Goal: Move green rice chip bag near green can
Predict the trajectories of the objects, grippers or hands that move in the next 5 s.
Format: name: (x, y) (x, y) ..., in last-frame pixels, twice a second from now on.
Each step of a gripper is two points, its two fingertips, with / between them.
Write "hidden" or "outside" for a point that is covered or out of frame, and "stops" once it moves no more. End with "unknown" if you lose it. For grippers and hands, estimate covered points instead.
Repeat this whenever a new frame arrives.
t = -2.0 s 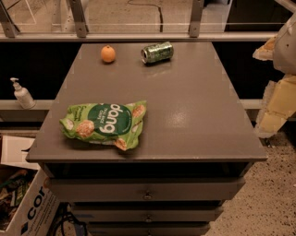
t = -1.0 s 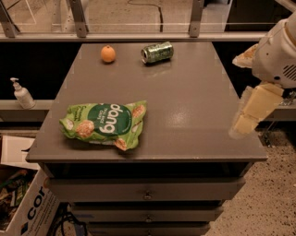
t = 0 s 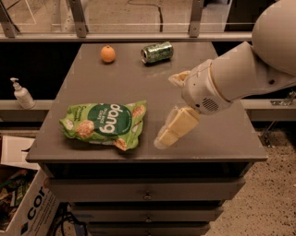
green rice chip bag: (105, 124) (105, 124) (105, 124) (105, 124) (102, 126) (100, 127) (104, 126) (131, 110) (145, 102) (152, 100) (173, 91)
robot gripper: (159, 145)/(169, 79) (145, 149)/(157, 83) (132, 152)/(145, 88) (116, 154)/(131, 91) (101, 147)/(116, 99) (95, 139)/(108, 108) (102, 135)/(111, 111) (129, 115)/(138, 95) (143, 107)/(152, 88) (150, 104)/(158, 86) (172, 94)/(179, 77)

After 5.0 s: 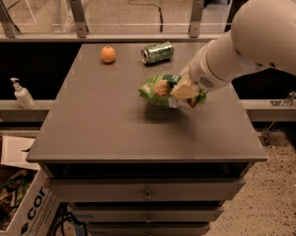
green rice chip bag: (173, 91) (191, 86) (195, 81) (192, 73) (189, 68) (191, 66) (191, 65) (193, 64) (196, 63) stops
robot gripper: (172, 94)/(179, 77) (190, 89)/(195, 74) (193, 83)/(197, 69) (189, 76)/(193, 63) (186, 71)/(191, 59) (186, 69)/(190, 57) (186, 68)/(190, 56) (187, 69)/(191, 55) (188, 75)/(193, 53) (186, 83)/(196, 47) (187, 82)/(198, 47)

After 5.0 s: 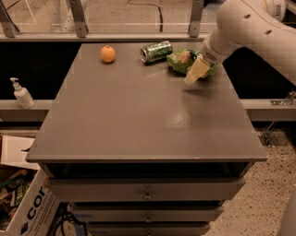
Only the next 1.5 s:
robot gripper: (187, 82)/(198, 47) (199, 84)/(212, 49) (206, 85)/(220, 51) (209, 85)/(223, 52)

